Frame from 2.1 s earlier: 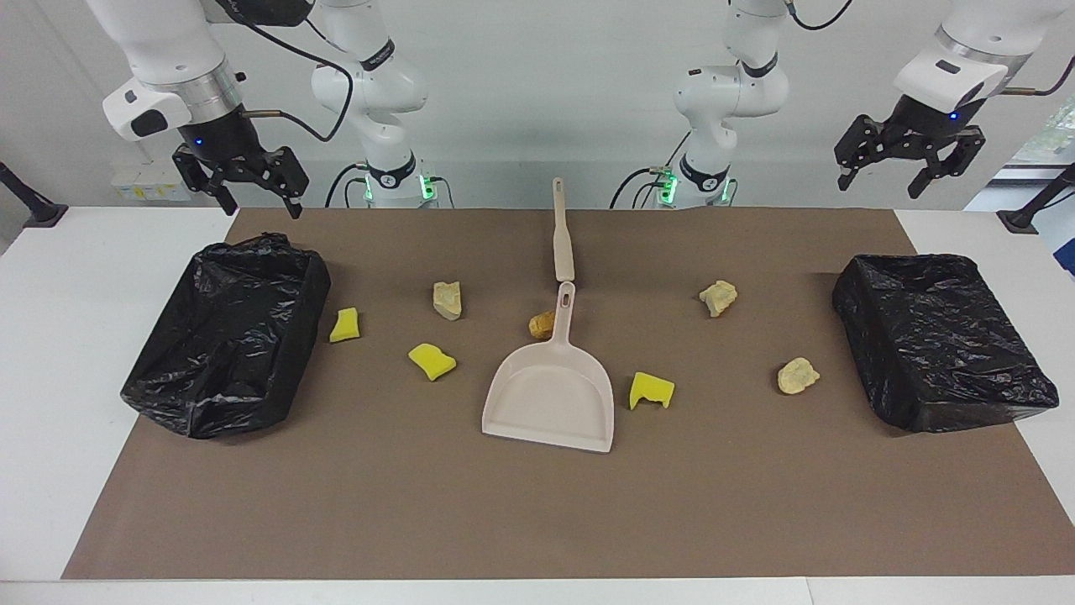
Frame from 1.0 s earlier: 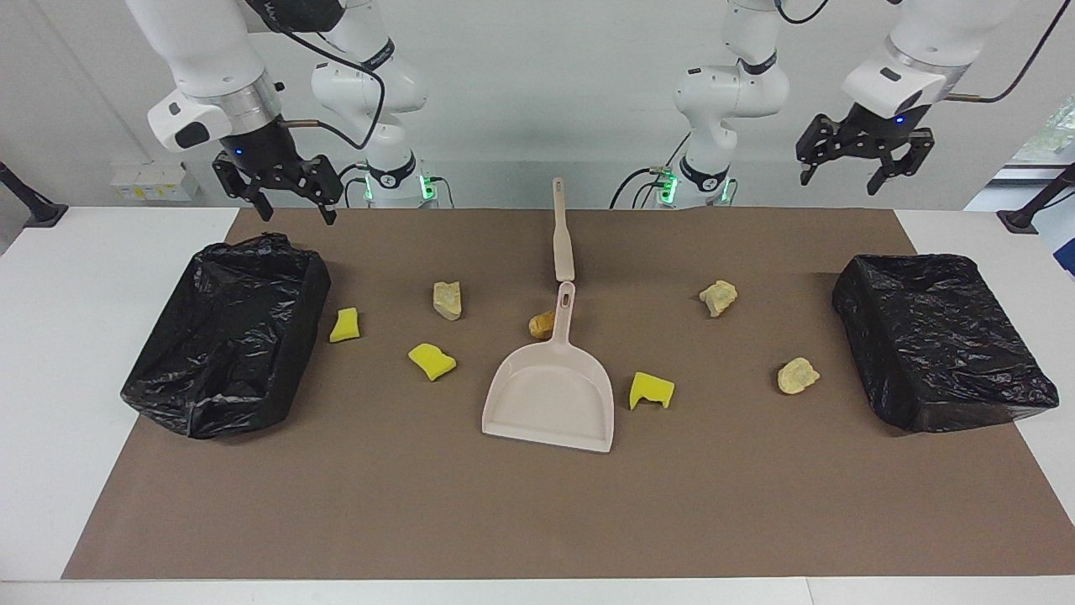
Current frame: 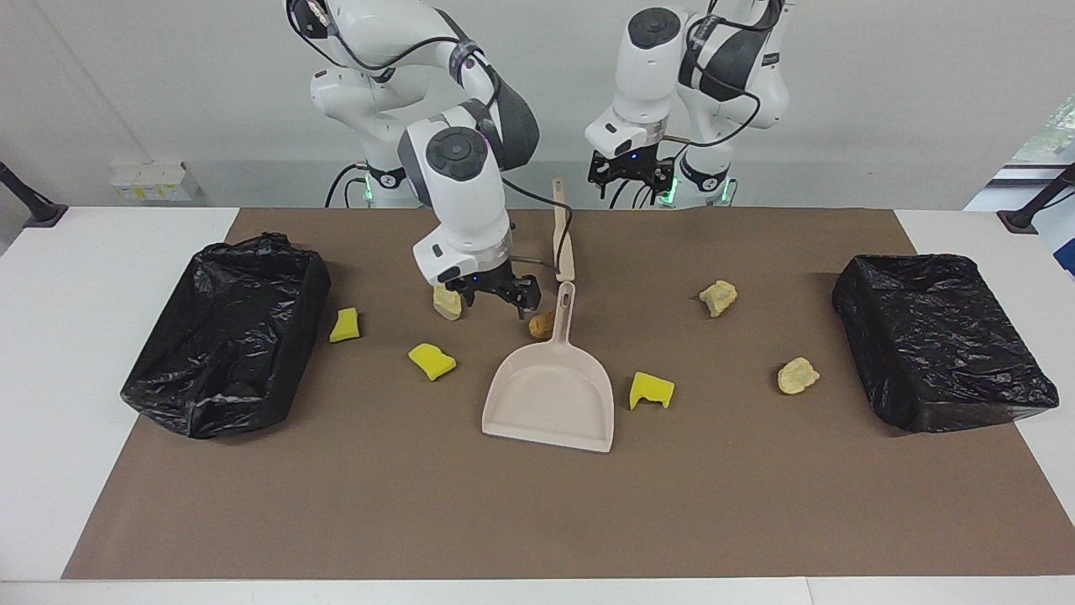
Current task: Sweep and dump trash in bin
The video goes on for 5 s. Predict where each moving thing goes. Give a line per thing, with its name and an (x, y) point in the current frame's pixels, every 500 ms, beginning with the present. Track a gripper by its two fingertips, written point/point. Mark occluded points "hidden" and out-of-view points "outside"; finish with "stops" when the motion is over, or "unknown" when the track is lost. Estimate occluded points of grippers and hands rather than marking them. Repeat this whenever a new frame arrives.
beige dustpan: (549, 387) (549, 387) (549, 387) (550, 389) (554, 395) (532, 399) (526, 376) (505, 361) (474, 349) (463, 329) (455, 303)
beige hand brush: (563, 239) (563, 239) hidden hidden (605, 235) (683, 256) (799, 289) (859, 333) (835, 346) (800, 345) (752, 343)
pale round bread piece: (796, 375) (796, 375) (796, 375) (796, 375) (796, 375) (796, 375) (796, 375) (796, 375) (796, 375) (776, 376) (732, 378)
robot's left gripper: (606, 197)/(651, 202) (551, 202)/(591, 207) (541, 209)/(576, 214) (558, 214)/(568, 216) (587, 204)/(598, 204) (677, 214)/(689, 215) (786, 241)/(800, 242) (837, 291)/(852, 291) (817, 308)/(831, 307) (791, 305)/(804, 305) (737, 298)/(749, 298)
robot's right gripper: (471, 303)/(519, 315) (526, 307)/(570, 319) (538, 311)/(581, 320) (549, 313)/(574, 316) (550, 317)/(565, 318) (504, 317)/(520, 314) (467, 313)/(480, 305) (432, 321)/(441, 309) (396, 322)/(402, 308) (386, 308)/(390, 294) (383, 282)/(386, 268)

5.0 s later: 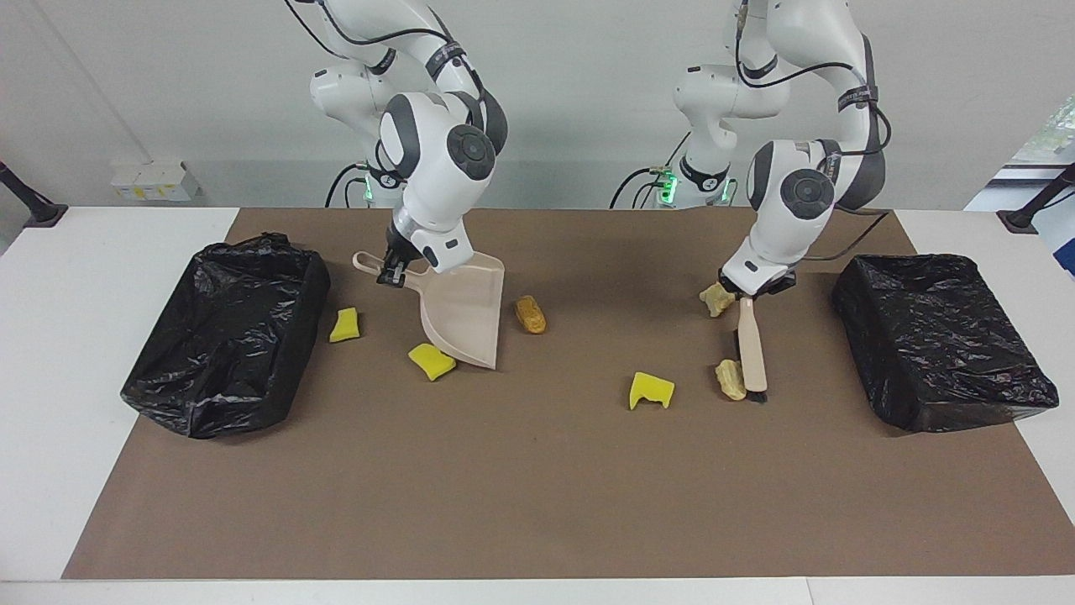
beige dustpan: (455, 302) (458, 306) (457, 308) (459, 309) (471, 311) (488, 318) (507, 326) (529, 329) (545, 323) (545, 318) (532, 316)
beige hand brush: (751, 343) (697, 329) (711, 304) (760, 276) (766, 272) (750, 286) (732, 313) (714, 339) (672, 345) (612, 316) (597, 281)
brown oval bread roll: (531, 314) (531, 314) (531, 314) (531, 314) (535, 317) (548, 323) (569, 329) (590, 332) (600, 329) (581, 316) (545, 305)
pale round bread piece: (731, 378) (669, 367) (657, 361) (657, 361) (657, 361) (657, 361) (657, 361) (657, 361) (640, 357) (586, 346) (545, 340)
tan croissant piece: (717, 297) (717, 297) (717, 297) (717, 297) (717, 297) (710, 301) (696, 306) stops
notched yellow sponge piece: (652, 390) (645, 390) (637, 392) (637, 392) (637, 392) (637, 392) (637, 392) (637, 392) (624, 391) (594, 387) (593, 383)
robot's left gripper: (735, 298)/(748, 298) (680, 286)/(693, 287) (707, 258)/(719, 258) (745, 234)/(756, 232) (745, 234)/(756, 231) (725, 253)/(735, 249) (700, 281)/(710, 278) (687, 306)/(699, 303) (657, 309)/(669, 309) (602, 282)/(614, 284) (589, 240)/(600, 242)
robot's right gripper: (383, 282)/(386, 268) (385, 282)/(390, 269) (382, 282)/(386, 269) (383, 284)/(387, 271) (409, 286)/(414, 274) (419, 290)/(425, 277) (434, 298)/(441, 287) (460, 295)/(467, 284) (470, 300)/(476, 288) (475, 297)/(481, 285) (457, 301)/(462, 288)

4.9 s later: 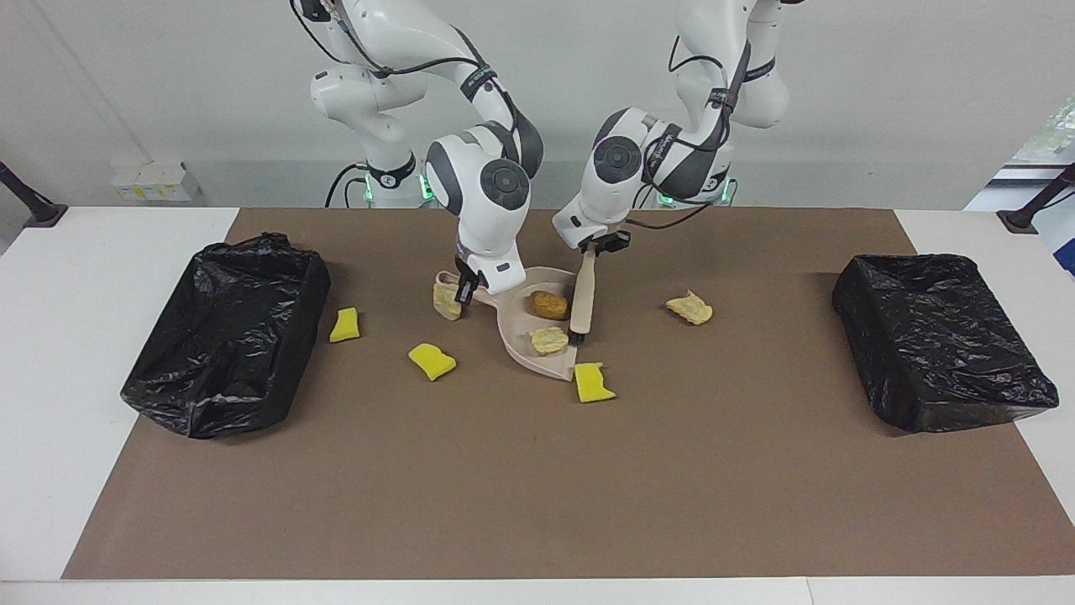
beige dustpan: (534, 316) (528, 318) (523, 329) (522, 332) (527, 332) (532, 336) (536, 341) (533, 349) stops
beige hand brush: (583, 287) (637, 264) (708, 274) (720, 283) (677, 303) (616, 315) (576, 303) (581, 305) (632, 346) (632, 362) (599, 343)
brown oval bread roll: (548, 304) (539, 307) (534, 319) (533, 320) (536, 319) (542, 324) (531, 331) (523, 337) stops
pale round bread piece: (548, 339) (539, 343) (534, 354) (539, 354) (544, 352) (549, 358) (547, 364) (542, 372) (544, 375) (547, 375) (534, 376)
tan croissant piece: (689, 308) (689, 308) (689, 308) (685, 309) (658, 320) (598, 344) (570, 344) (555, 346) (551, 344) (552, 344) (551, 333)
notched yellow sponge piece: (593, 383) (593, 383) (593, 383) (593, 383) (594, 384) (596, 386) (599, 392) (601, 395) (598, 392) (590, 384) (557, 365)
robot's left gripper: (584, 251)/(595, 254) (628, 223)/(640, 223) (685, 235)/(697, 232) (691, 249)/(701, 244) (643, 279)/(652, 274) (589, 285)/(600, 282) (548, 266)/(559, 266) (566, 269)/(578, 270) (657, 331)/(670, 334) (653, 338)/(665, 343) (615, 303)/(626, 307)
robot's right gripper: (463, 299)/(467, 286) (453, 302)/(457, 289) (447, 313)/(450, 300) (447, 326)/(448, 313) (451, 328)/(452, 315) (456, 331)/(458, 318) (461, 332)/(465, 319) (458, 333)/(462, 320) (455, 342)/(457, 329) stops

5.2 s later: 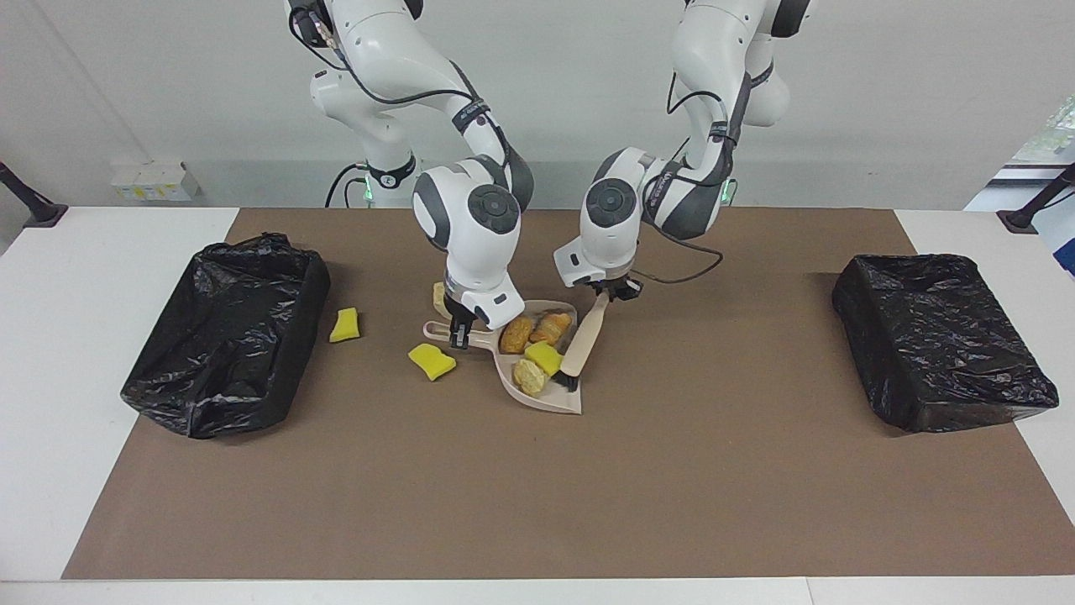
beige dustpan: (531, 351) (527, 358) (531, 338) (494, 333) (390, 319) (295, 290) (233, 280) (170, 282) (152, 269) (194, 269) (289, 294)
beige hand brush: (584, 333) (580, 318) (609, 308) (659, 300) (648, 293) (577, 262) (562, 253) (560, 248) stops
brown oval bread roll: (517, 334) (516, 336) (516, 320) (479, 314) (380, 300) (288, 271) (224, 257) (202, 270) (234, 284) stops
pale round bread piece: (527, 376) (524, 383) (531, 362) (494, 357) (389, 345) (292, 315) (231, 300) (195, 319) (203, 344) (202, 356) (202, 356)
tan croissant piece: (551, 328) (549, 328) (554, 308) (519, 301) (422, 287) (332, 259) (273, 251) (247, 275) (268, 298) stops
notched yellow sponge piece: (543, 358) (536, 356) (546, 337) (509, 331) (405, 318) (312, 290) (253, 277) (221, 297) (234, 318) (227, 318) (222, 314)
robot's left gripper: (596, 293)/(608, 297) (591, 279)/(602, 283) (615, 267)/(628, 270) (656, 253)/(670, 255) (640, 250)/(654, 251) (568, 222)/(580, 223) (549, 223)/(560, 222) (552, 222)/(563, 222) (545, 211)/(556, 210) (543, 219)/(565, 219) (558, 236)/(601, 235)
robot's right gripper: (453, 347)/(455, 334) (451, 349)/(454, 336) (450, 335)/(452, 322) (409, 334)/(412, 320) (299, 320)/(304, 305) (202, 288)/(209, 274) (133, 263)/(140, 248) (55, 240)/(67, 227) (32, 209)/(45, 196) (90, 223)/(102, 210) (210, 239)/(224, 228)

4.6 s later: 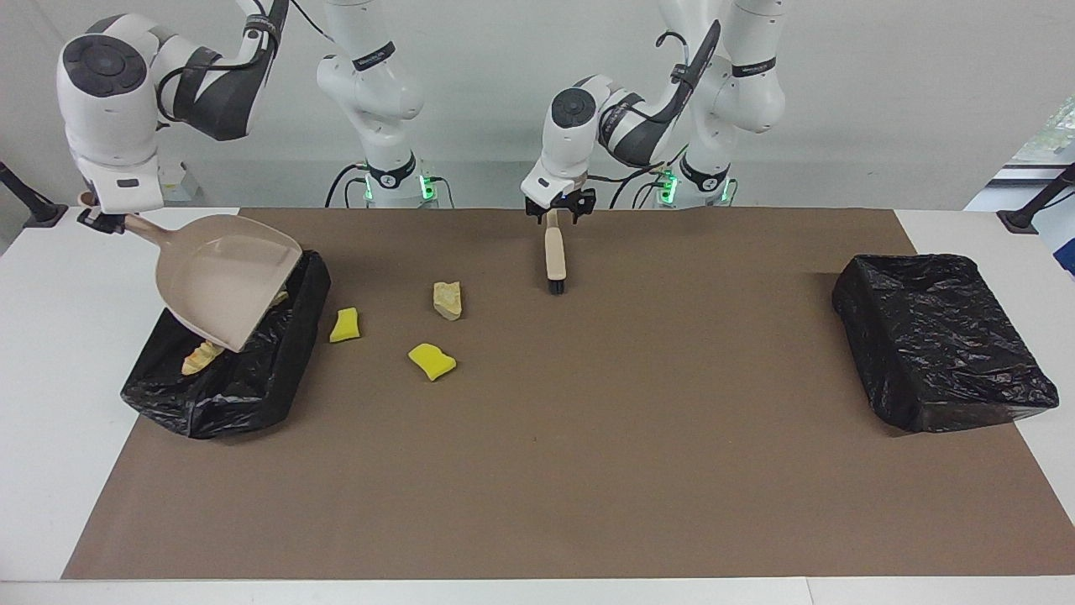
beige dustpan: (217, 274) (319, 302) (392, 333) (458, 353) (526, 366) (562, 375) stops
robot's left gripper: (539, 223)/(571, 222) (582, 247)/(626, 246) (686, 267)/(735, 269) (758, 232)/(814, 236) (792, 207)/(852, 212) (807, 216)/(869, 223) (810, 213)/(872, 219) (814, 212)/(875, 218) (814, 212)/(875, 218) (813, 212)/(875, 218) (764, 228)/(825, 238)
robot's right gripper: (117, 229)/(130, 216) (247, 240)/(262, 230) (361, 254)/(378, 250) (452, 274)/(468, 274) (524, 287)/(539, 287) (564, 304)/(578, 305) (542, 286)/(584, 284) (532, 241)/(574, 239) (531, 210)/(569, 210) (538, 205)/(559, 205) (542, 205)/(552, 205)

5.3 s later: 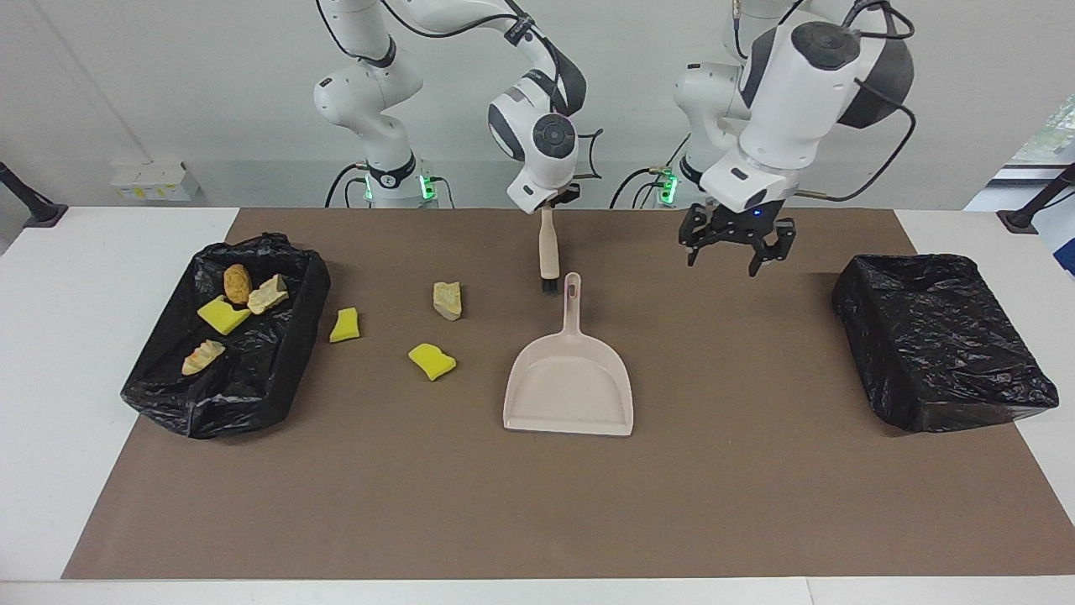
beige dustpan: (568, 376) (568, 376) (568, 376) (568, 376) (566, 369) (571, 336) (570, 314) (574, 318) (582, 323) stops
beige hand brush: (549, 244) (487, 253) (407, 282) (350, 292) (338, 300) (387, 306) (427, 310) (410, 294) (424, 301) (472, 307) (509, 297)
small yellow sponge piece: (344, 326) (344, 326) (344, 326) (344, 326) (344, 323) (388, 332) (448, 343) (442, 346) (448, 347) (491, 351) (531, 344)
oblong yellow sponge piece: (432, 360) (432, 360) (432, 360) (432, 360) (432, 360) (434, 360) (469, 370) (469, 370) (472, 372) (492, 385) (497, 383)
beige bread chunk: (447, 299) (447, 299) (447, 299) (447, 299) (447, 299) (447, 299) (447, 299) (447, 299) (453, 300) (493, 302) (526, 299)
robot's left gripper: (692, 264)/(748, 273) (595, 297)/(643, 305) (553, 303)/(598, 312) (558, 306)/(587, 311) (593, 297)/(608, 301) (623, 281)/(633, 290) (631, 278)/(636, 290) (636, 286)/(641, 298) (649, 291)/(654, 303) stops
robot's right gripper: (540, 204)/(551, 204) (491, 210)/(502, 211) (410, 236)/(422, 238) (347, 238)/(360, 241) (339, 247)/(351, 250) (392, 259)/(404, 261) (415, 262)/(427, 261) (395, 243)/(407, 242) (421, 258)/(433, 258) (469, 266)/(481, 267) (519, 256)/(530, 255)

